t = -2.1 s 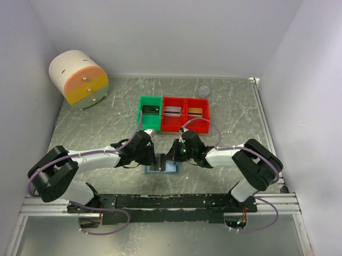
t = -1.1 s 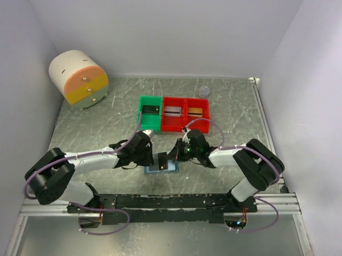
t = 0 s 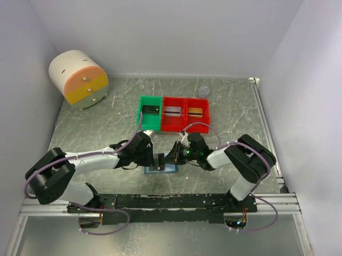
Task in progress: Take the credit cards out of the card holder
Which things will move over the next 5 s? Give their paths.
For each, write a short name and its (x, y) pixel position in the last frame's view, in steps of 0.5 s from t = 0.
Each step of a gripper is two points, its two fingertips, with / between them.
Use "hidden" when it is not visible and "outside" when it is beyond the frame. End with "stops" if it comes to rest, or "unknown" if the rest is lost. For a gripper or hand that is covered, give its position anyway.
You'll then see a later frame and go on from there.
black credit card: (159, 162) (158, 162) (160, 161) (161, 158) (164, 152) (166, 147) (165, 139) (157, 116) hidden hidden hidden
robot's left gripper: (152, 163)/(154, 163) (152, 163)/(154, 163) (152, 164)/(153, 164) (151, 164)/(153, 164) (147, 160)/(150, 160) (127, 145)/(144, 145) (100, 133)/(119, 130) (95, 133)/(114, 129) (93, 132)/(112, 128) (88, 132)/(108, 127) (89, 132)/(109, 128)
robot's right gripper: (162, 161)/(163, 161) (161, 161)/(162, 161) (163, 160)/(164, 161) (161, 159)/(162, 160) (166, 153)/(166, 153) (166, 150)/(166, 150) (169, 144)/(170, 143) (156, 117)/(157, 116) (149, 108)/(149, 107) (150, 110)/(150, 109) (151, 106)/(152, 105)

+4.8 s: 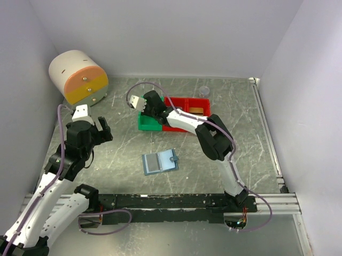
robot's right gripper: (152, 108)/(152, 107) (152, 107)/(153, 106) (153, 106)/(154, 104) (153, 109)/(155, 102) (151, 110)/(155, 100) (149, 105)/(155, 94) (148, 100)/(153, 96) (147, 115)/(148, 115) (148, 116)/(149, 116) (149, 114)/(150, 114) (149, 111)/(150, 111)

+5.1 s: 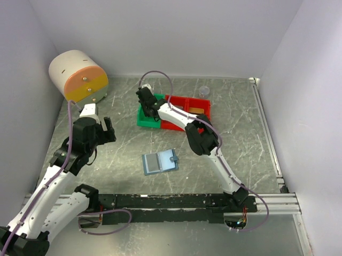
robot's right gripper: (149, 112)/(150, 112) (150, 115)/(151, 115) (153, 123)/(154, 122) (153, 121)/(159, 119) (147, 148)/(158, 144) (147, 159)/(158, 155) (145, 160)/(156, 156) (146, 160)/(155, 156) (146, 157)/(155, 155) (144, 158)/(155, 154) (146, 160)/(158, 156)

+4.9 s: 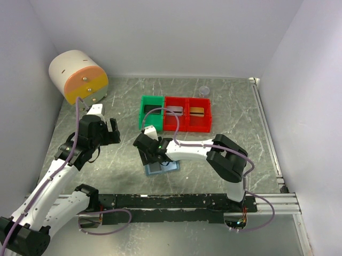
robot's left gripper: (100, 134)/(118, 133) (100, 134)/(118, 133) (101, 134)/(119, 133) (114, 137)/(129, 136) (133, 158)/(143, 156) (146, 167)/(151, 166) (144, 165)/(151, 164) (147, 165)/(152, 164) (149, 166)/(153, 165) (152, 164)/(157, 163) (162, 162)/(170, 161)
robot's right gripper: (146, 160)/(158, 156) (147, 160)/(159, 156) (148, 160)/(158, 157) (147, 159)/(156, 157) (146, 159)/(155, 157) (145, 158)/(154, 157) (146, 158)/(154, 157) (146, 158)/(154, 157) (145, 158)/(154, 157) (154, 144)/(166, 145) (171, 140)/(178, 141)

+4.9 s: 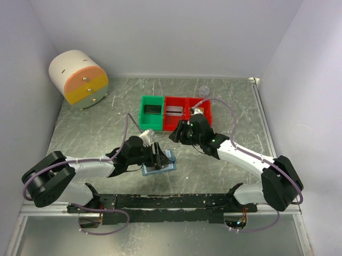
robot's left gripper: (163, 162)/(171, 162) (152, 159)/(160, 157) (153, 164)/(161, 163) (156, 163)/(164, 162) (152, 160)/(161, 158) (155, 164)/(160, 162) (158, 164)/(159, 163) (157, 164)/(157, 164) (158, 164)/(160, 163) (160, 163)/(160, 163) (156, 164)/(156, 164)
robot's right gripper: (170, 136)/(178, 138) (164, 148)/(166, 148) (165, 153)/(168, 153) (167, 159)/(170, 159) stops

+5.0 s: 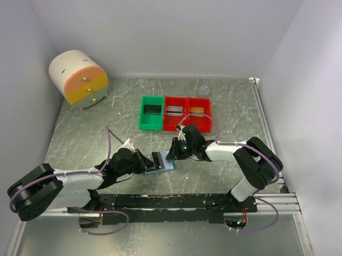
black credit card: (158, 161) (158, 160) (157, 160) (157, 160) (149, 154) (157, 156) (161, 155) (162, 154) (163, 149) (165, 132) (156, 119)
robot's left gripper: (156, 164)/(156, 164) (155, 164)/(155, 164) (155, 163)/(157, 162) (156, 163)/(156, 163) (147, 157)/(147, 157) (155, 159)/(155, 159) (159, 159)/(159, 159) (159, 158)/(159, 158) (148, 153)/(158, 155) (113, 134)/(130, 132) (96, 132)/(114, 128)
robot's right gripper: (166, 158)/(169, 158) (163, 153)/(165, 153) (162, 161)/(164, 161) (161, 158)/(164, 158) (164, 150)/(171, 149) (166, 150)/(170, 149) (164, 154)/(165, 153) (164, 154)/(164, 154) (165, 150)/(165, 150) (167, 134)/(167, 134) (158, 119)/(158, 118)

